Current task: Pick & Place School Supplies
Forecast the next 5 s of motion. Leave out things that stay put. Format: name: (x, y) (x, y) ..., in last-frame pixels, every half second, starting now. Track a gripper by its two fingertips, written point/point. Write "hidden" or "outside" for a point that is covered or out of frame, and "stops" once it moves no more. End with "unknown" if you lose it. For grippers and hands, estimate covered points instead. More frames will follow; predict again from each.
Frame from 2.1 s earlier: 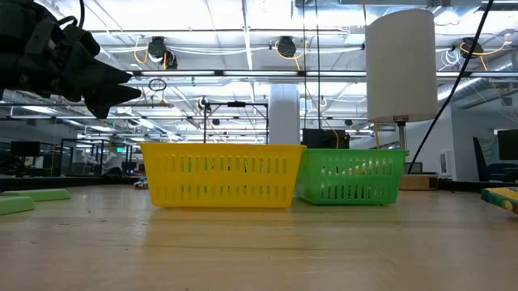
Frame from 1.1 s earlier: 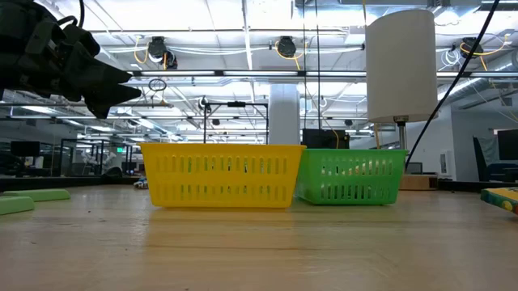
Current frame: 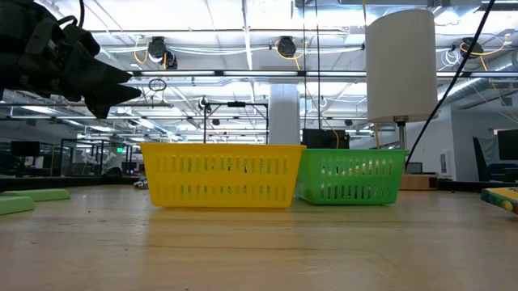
yellow and green crayon box: hidden hidden (495, 20) (412, 57) (350, 84) (330, 95) (322, 103) (329, 114) (335, 125) (338, 130) (338, 130)
robot's right gripper: outside outside (509, 36)/(479, 55) (392, 77)/(383, 85) (334, 93)/(332, 99) (318, 106)/(318, 110) (312, 111)/(313, 115) (322, 131)/(323, 133) (324, 132)/(325, 135) stops

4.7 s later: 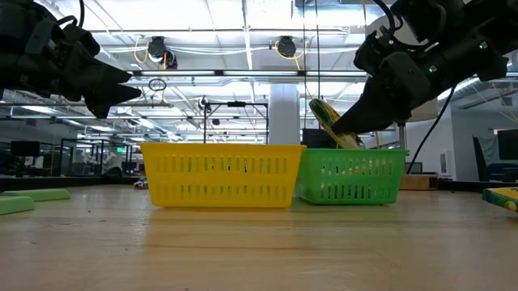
yellow and green crayon box: (338, 130) (338, 130) (338, 130) (339, 163) (340, 176) stops
robot's right gripper: (326, 136)/(326, 139) (326, 136)/(326, 139) (326, 136)/(326, 139) (326, 136)/(326, 139) (326, 135)/(326, 139) (334, 114)/(331, 122) (388, 78)/(372, 90) outside/(516, 109) outside outside outside

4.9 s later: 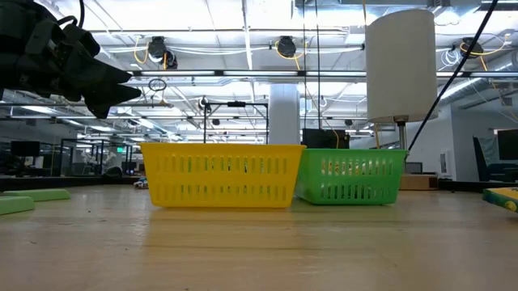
yellow and green crayon box: hidden hidden hidden hidden hidden hidden hidden hidden hidden (473, 97) (387, 48)
robot's right gripper: outside outside outside outside outside outside outside outside outside (465, 159)/(414, 159) (356, 69)/(336, 79)

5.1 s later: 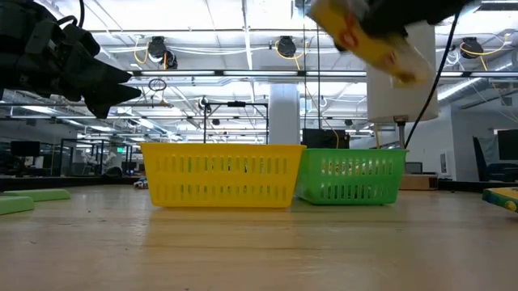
yellow and green crayon box: (370, 39) (332, 34) (328, 82) (338, 135) (343, 144) (342, 140) (342, 140) (348, 168) stops
robot's right gripper: (347, 39)/(329, 52) (316, 37)/(309, 47) (311, 96)/(308, 100) (320, 139)/(318, 140) (327, 149)/(325, 150) (322, 143)/(320, 145) (322, 143)/(320, 145) (322, 143)/(320, 145) (380, 91)/(357, 105) outside outside/(497, 93)

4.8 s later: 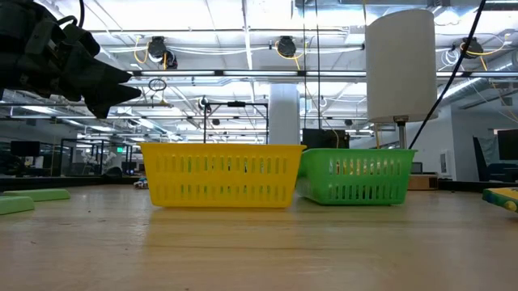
yellow and green crayon box: (512, 200) (512, 200) (516, 199) (508, 200) (506, 200) (506, 200) (505, 200) (504, 200) (503, 199) (501, 198) (500, 194)
robot's right gripper: outside outside outside outside outside/(516, 217) outside outside outside stops

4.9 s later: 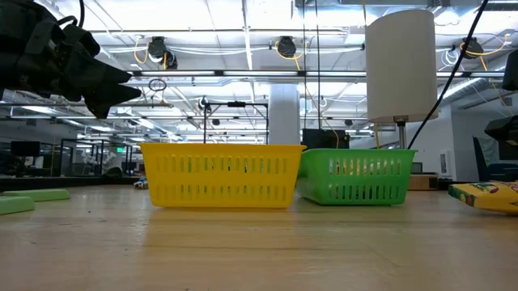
yellow and green crayon box: (499, 197) (501, 183) (502, 169) (490, 127) (447, 98) (394, 99) (348, 105) (329, 116) (330, 133) (334, 139) (337, 144)
robot's right gripper: outside outside outside outside/(504, 163) (466, 123)/(434, 129) (394, 120)/(378, 123) (345, 118)/(339, 120) (325, 130)/(325, 131) (333, 149)/(333, 148) (338, 156)/(338, 155) (339, 156)/(339, 157)

